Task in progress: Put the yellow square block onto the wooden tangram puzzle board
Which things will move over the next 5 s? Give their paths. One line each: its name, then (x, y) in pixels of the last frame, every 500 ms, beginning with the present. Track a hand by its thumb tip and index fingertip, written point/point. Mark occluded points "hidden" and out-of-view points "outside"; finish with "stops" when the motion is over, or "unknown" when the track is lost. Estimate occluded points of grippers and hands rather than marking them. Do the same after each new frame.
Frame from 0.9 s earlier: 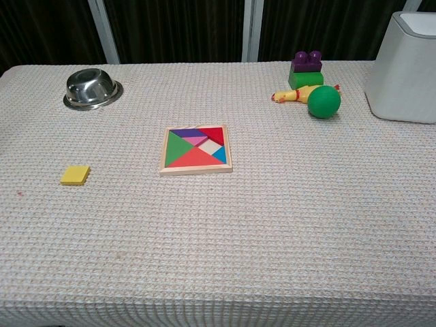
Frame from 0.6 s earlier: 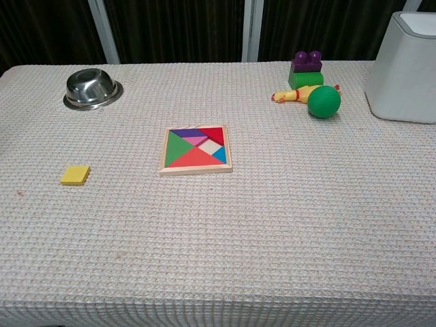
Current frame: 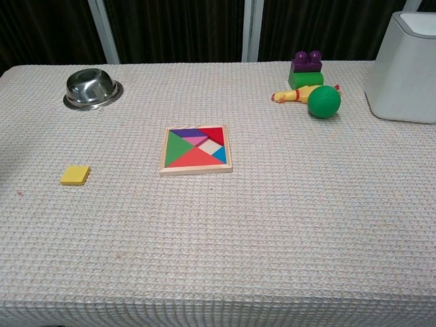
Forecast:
yellow square block: (75, 175) (75, 175) (75, 175) (75, 175) (75, 175) (75, 175) (77, 169) (114, 142) (171, 144) (192, 148) (206, 147)
five-fingered robot hand: outside (39, 198)/(67, 135) (56, 196)/(78, 142) (62, 192)/(76, 155) (68, 189)/(76, 164) (72, 186)/(79, 165) (75, 179)/(82, 159) (111, 153)/(118, 134) (167, 154)/(175, 136) (187, 156)/(198, 140) (200, 154)/(212, 139)

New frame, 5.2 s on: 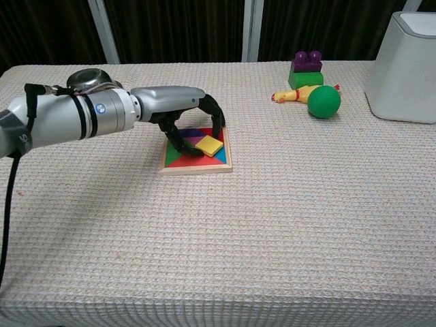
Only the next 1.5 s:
five-fingered robot hand: (203, 153)/(215, 138) (204, 150)/(216, 137) (200, 146)/(215, 132) (196, 140)/(215, 123)

